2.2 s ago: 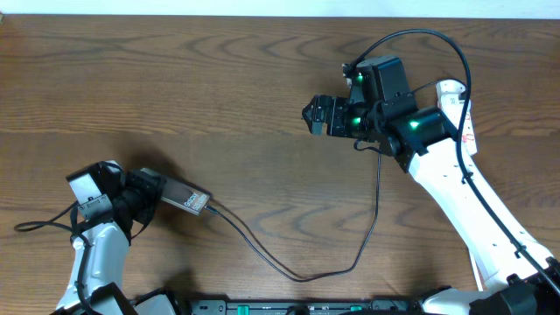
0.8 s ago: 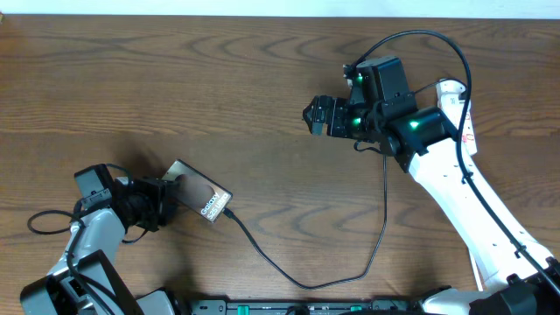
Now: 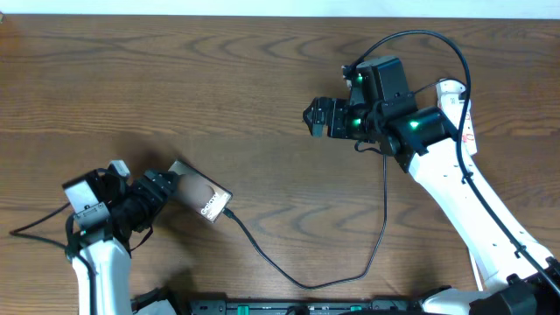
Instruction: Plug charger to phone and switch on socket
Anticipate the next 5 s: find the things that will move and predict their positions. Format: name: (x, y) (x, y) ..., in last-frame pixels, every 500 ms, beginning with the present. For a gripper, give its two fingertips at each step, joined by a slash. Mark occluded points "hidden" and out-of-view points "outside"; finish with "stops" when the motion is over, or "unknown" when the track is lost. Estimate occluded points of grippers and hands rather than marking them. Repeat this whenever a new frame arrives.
robot's left gripper: (160, 199)/(175, 176) (183, 160)/(213, 156) (178, 145)/(218, 142) (172, 152)/(213, 146) (174, 154)/(214, 148) stops
robot's right gripper: (306, 115)/(346, 119) (365, 111)/(405, 123) (448, 100)/(488, 123) (457, 120)/(497, 139) (446, 121)/(483, 134) (433, 118)/(468, 123) (438, 113)/(473, 116) stops

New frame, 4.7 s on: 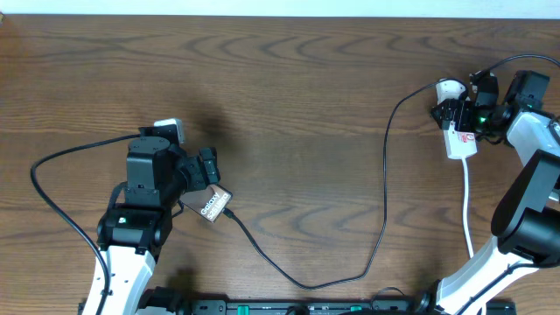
robot's right gripper: (434, 111)/(468, 114) (436, 112)/(469, 115) (434, 110)/(467, 115) (434, 109)/(466, 115) (432, 109)/(465, 115) (431, 110)/(464, 117) (433, 109)/(464, 117) (429, 118)/(461, 128) (438, 120)/(472, 133) (468, 112)/(512, 130) (484, 110)/(534, 130)

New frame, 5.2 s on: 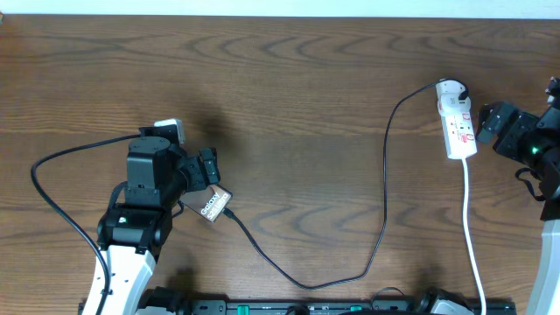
robot's left gripper: (174, 157)/(214, 151) (176, 161)/(217, 156) (155, 151)/(199, 150) (148, 167)/(191, 168) (150, 182)/(190, 177) stops
robot's right gripper: (484, 110)/(534, 130) (484, 110)/(534, 130) (484, 110)/(534, 130) (484, 110)/(533, 130) (484, 111)/(533, 131) (484, 111)/(533, 131) (484, 111)/(533, 131) (484, 111)/(534, 131) (442, 120)/(495, 122) (418, 169)/(466, 169) (414, 179)/(462, 178)

